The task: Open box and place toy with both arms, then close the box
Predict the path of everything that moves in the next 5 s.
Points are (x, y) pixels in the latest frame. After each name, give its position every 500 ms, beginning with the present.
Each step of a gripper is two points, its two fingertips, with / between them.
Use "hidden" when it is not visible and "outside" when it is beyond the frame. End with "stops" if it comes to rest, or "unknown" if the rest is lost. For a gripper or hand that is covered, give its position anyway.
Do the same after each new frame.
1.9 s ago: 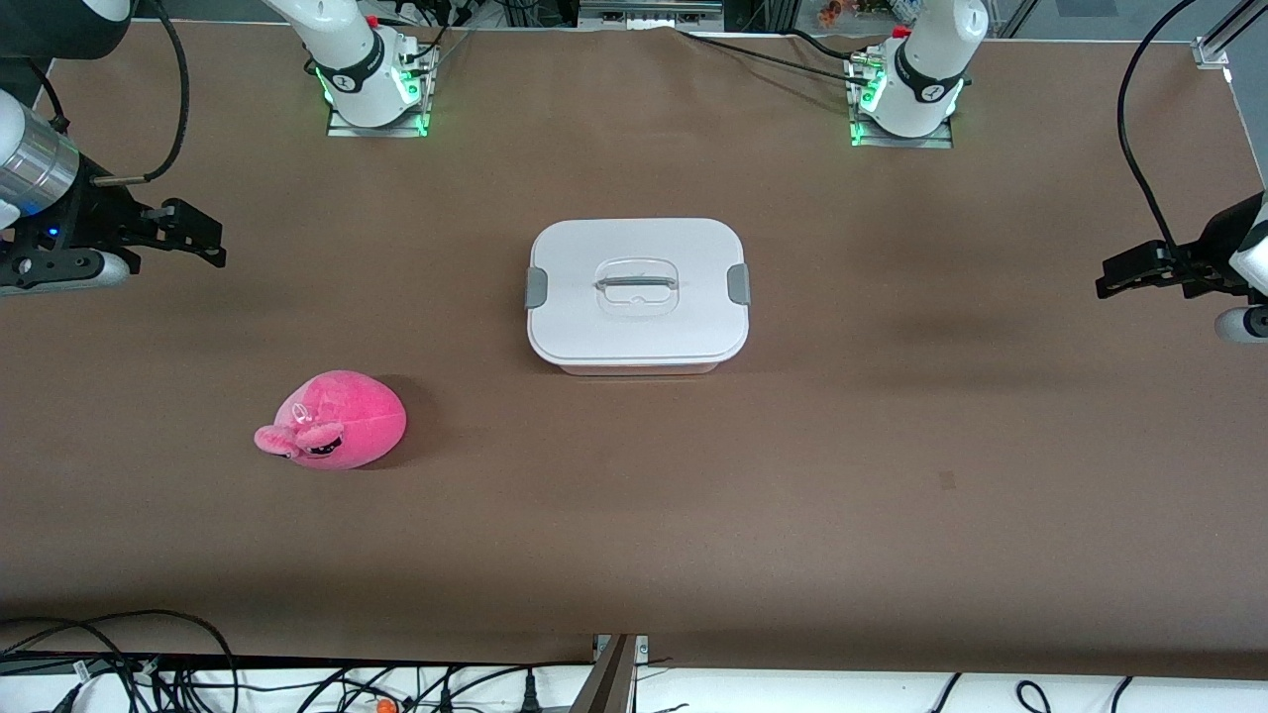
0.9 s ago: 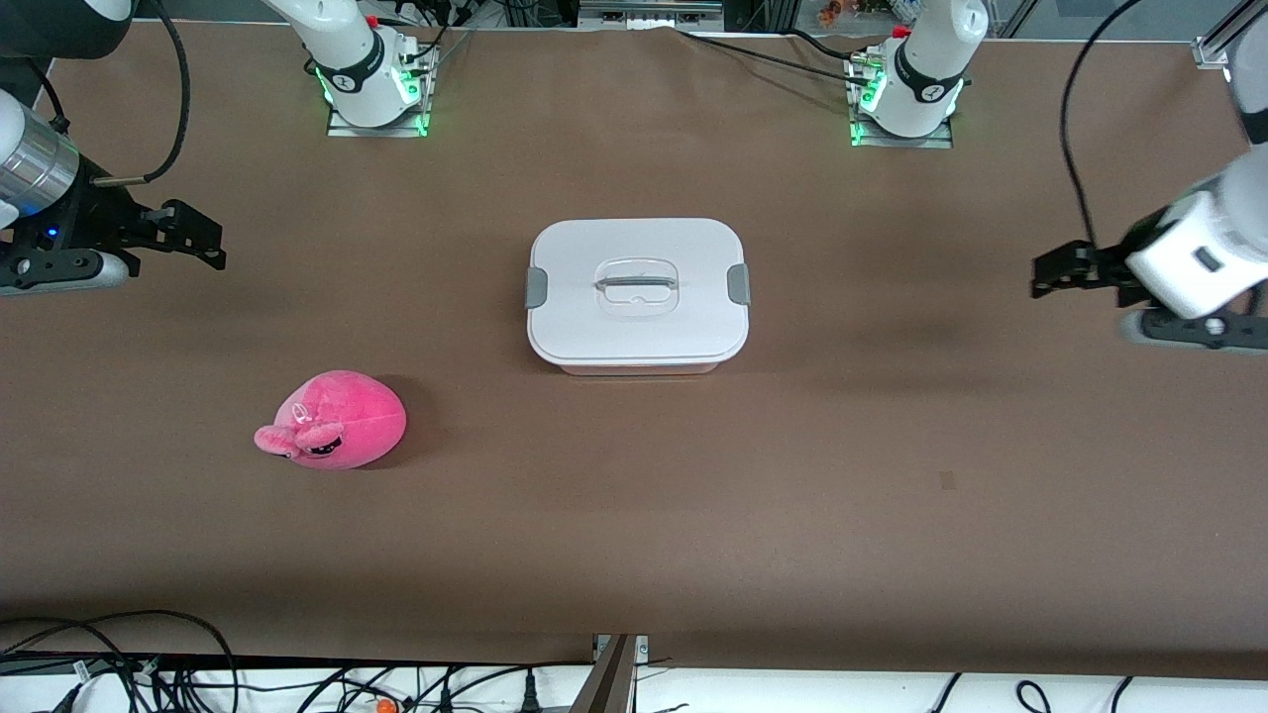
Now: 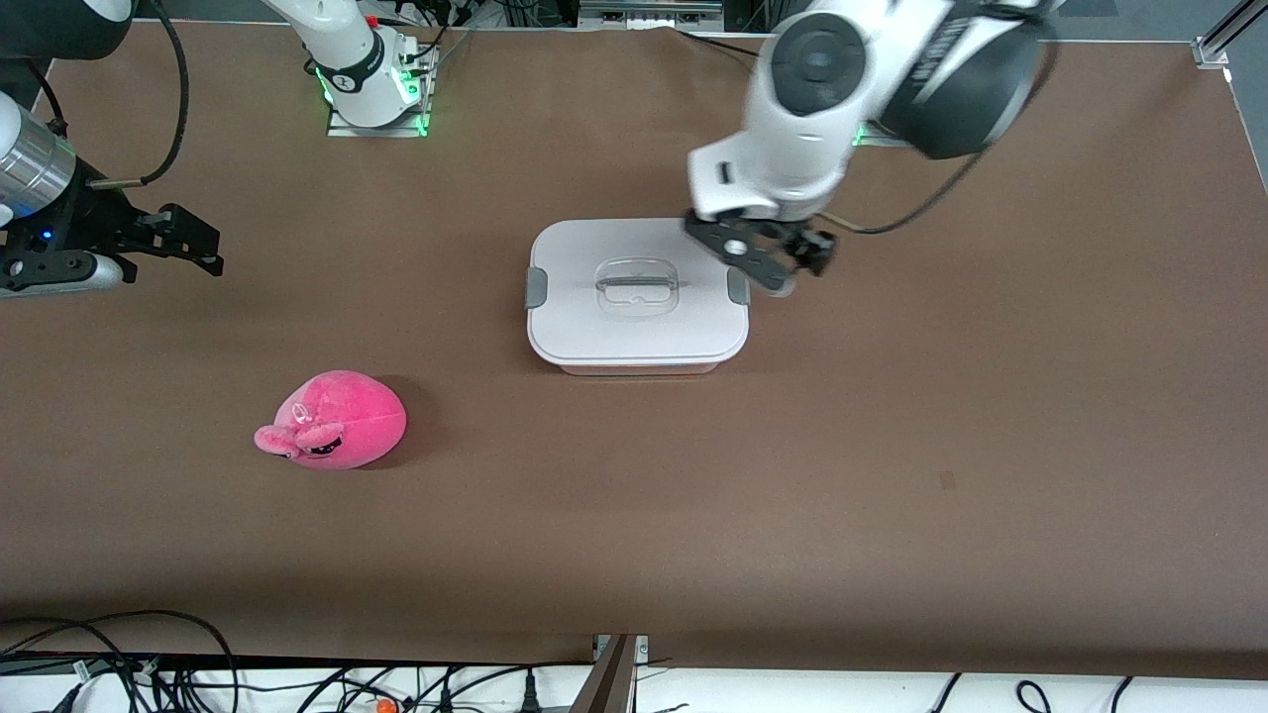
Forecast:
white box lid with grey clips: (638, 291) (638, 291) (638, 291) (638, 291) (638, 292) (636, 295) (640, 295) (677, 309) (791, 358) (906, 407) (1007, 450)
robot's left gripper: (743, 227)/(801, 265) (652, 249)/(679, 301) (631, 253)/(643, 305) (642, 258)/(648, 311) (645, 278)/(647, 299) (644, 284)/(645, 288) (643, 275)/(643, 279) (680, 293)/(682, 297) (917, 406)/(921, 410) (1020, 424)/(1024, 426) (1028, 427)/(1033, 428)
robot's right gripper: (137, 276)/(217, 270) (138, 276)/(217, 270) (138, 277)/(217, 271) (137, 279)/(216, 273) (138, 286)/(218, 280) (139, 287)/(218, 281) (139, 288)/(218, 282) (140, 289)/(219, 284) (162, 319)/(237, 313) (233, 379)/(297, 375) (264, 399)/(323, 395)

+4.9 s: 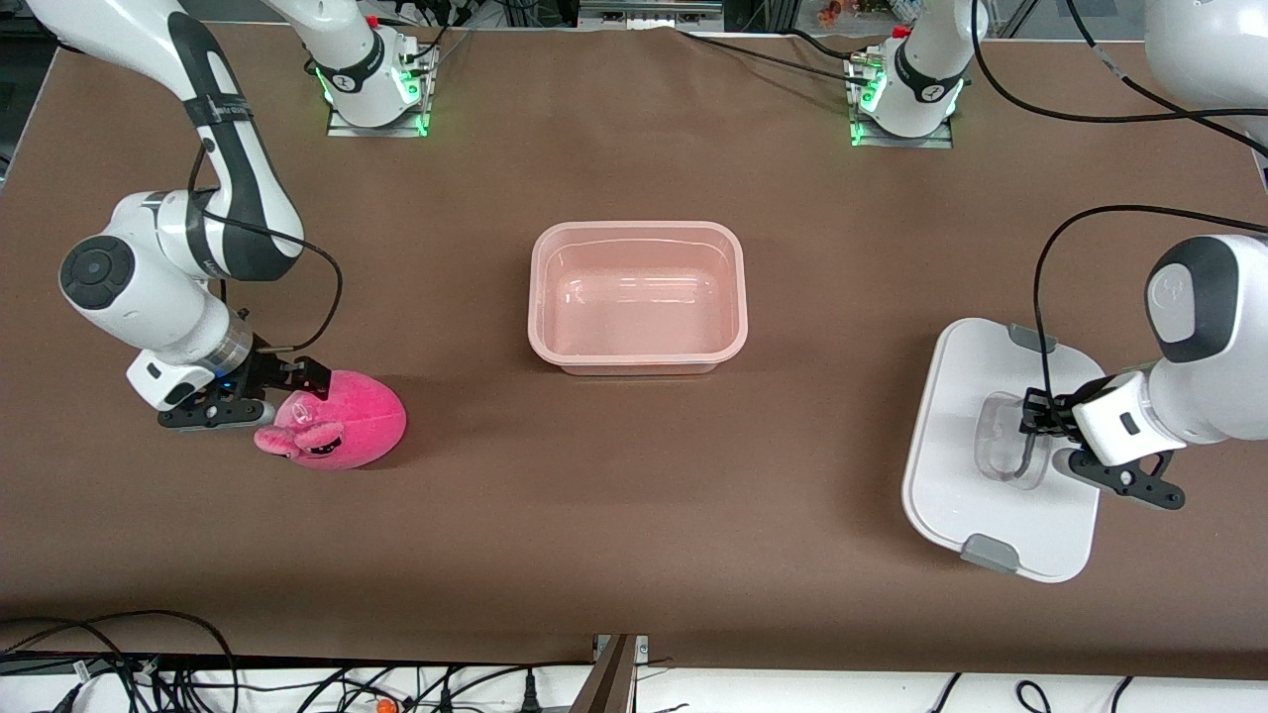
pink plush toy: (337, 420) (338, 420) (339, 420) (345, 416) (382, 385) (466, 314) (546, 283) (596, 280) (595, 295) (597, 307) (612, 311)
robot's right gripper: (262, 399)/(321, 395) (278, 407)/(331, 403) (306, 409)/(318, 408) (312, 410)/(316, 408) (342, 382)/(347, 379) (455, 296)/(460, 293) (546, 250)/(549, 246) (604, 260)/(605, 257) (598, 278)/(599, 274) (604, 300)/(605, 297) (605, 329)/(619, 303)

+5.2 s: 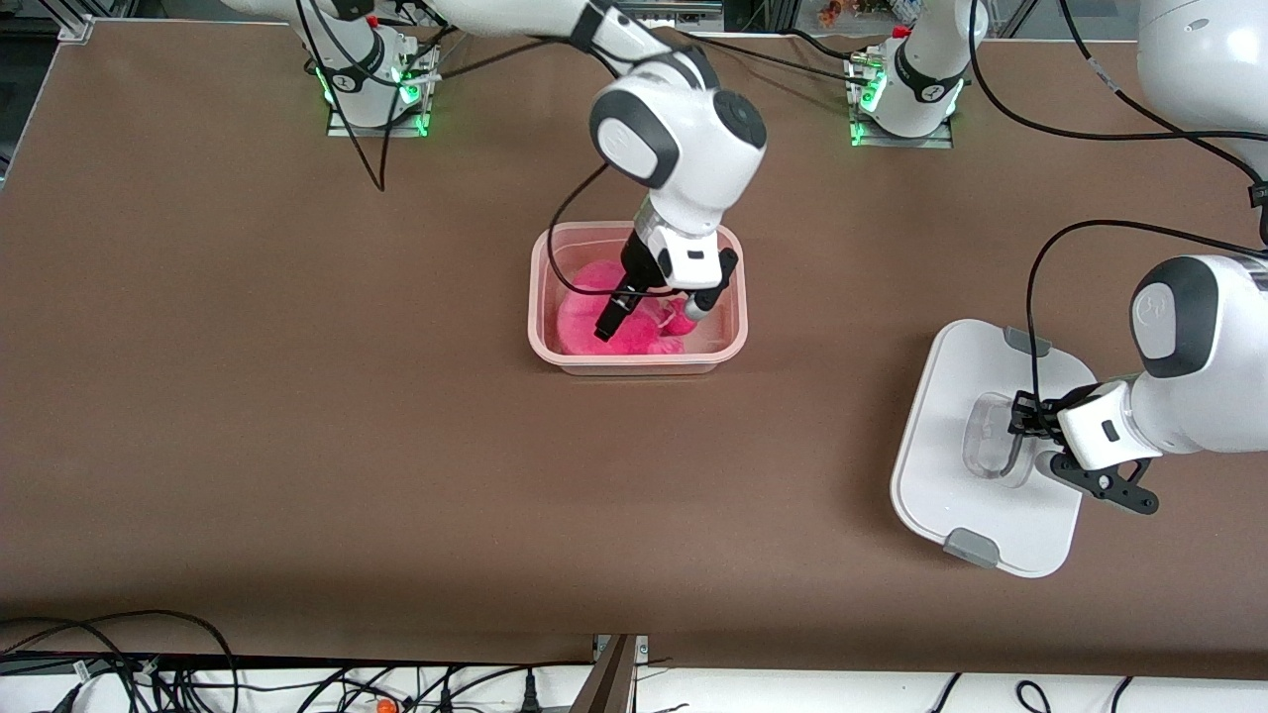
white box lid with grey clips: (993, 450) (946, 444) (846, 406) (756, 363) (688, 316) (649, 293) stops
robot's left gripper: (1013, 427)/(1018, 429) (967, 424)/(971, 426) (872, 398)/(875, 402) (762, 345)/(764, 349) (676, 286)/(676, 290) (654, 280)/(655, 285) stops
robot's right gripper: (601, 336)/(625, 302) (479, 311)/(542, 273) (276, 246)/(359, 219) (152, 206)/(231, 195) (148, 242)/(228, 234) (157, 251)/(236, 244) stops

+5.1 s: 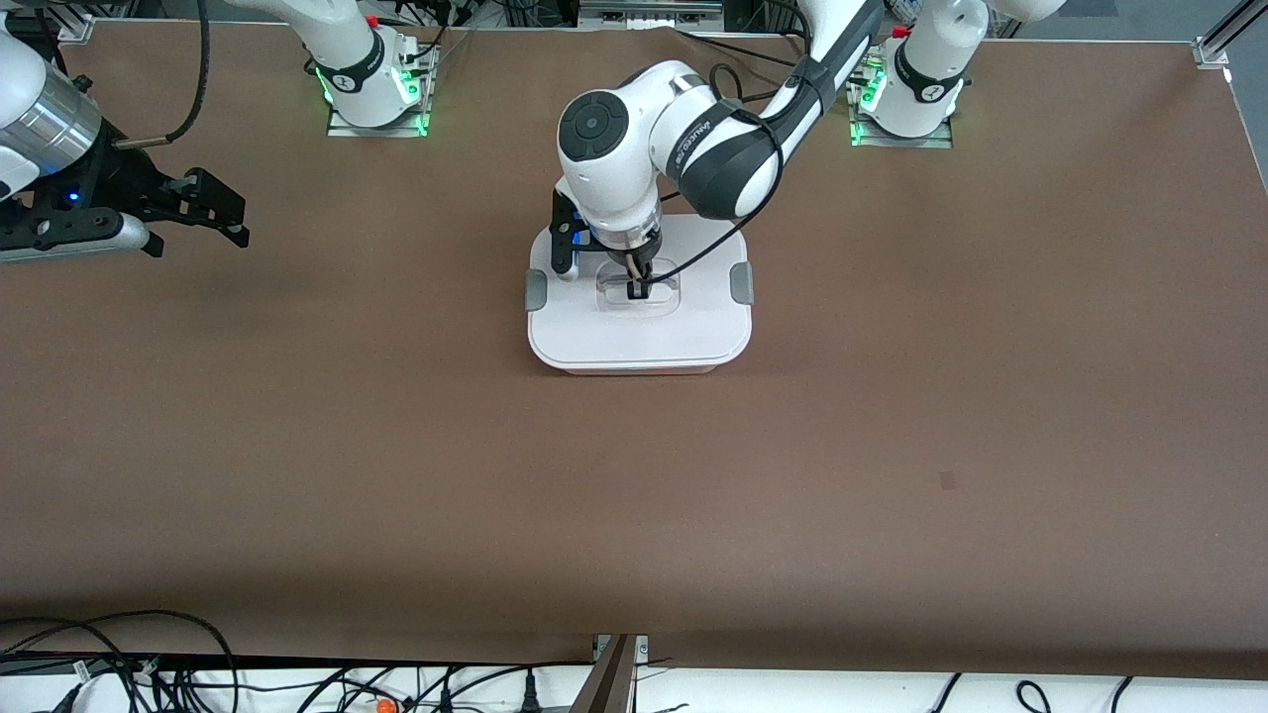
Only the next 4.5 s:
robot's left gripper: (647, 278)/(647, 282) (649, 276)/(649, 280) (645, 281)/(645, 285) (645, 274)/(646, 299) (700, 296)/(719, 355) (835, 374)/(878, 428) (929, 406)/(984, 452) (1020, 402)/(1100, 426) (1130, 347)/(1219, 359) (1108, 303)/(1189, 307)

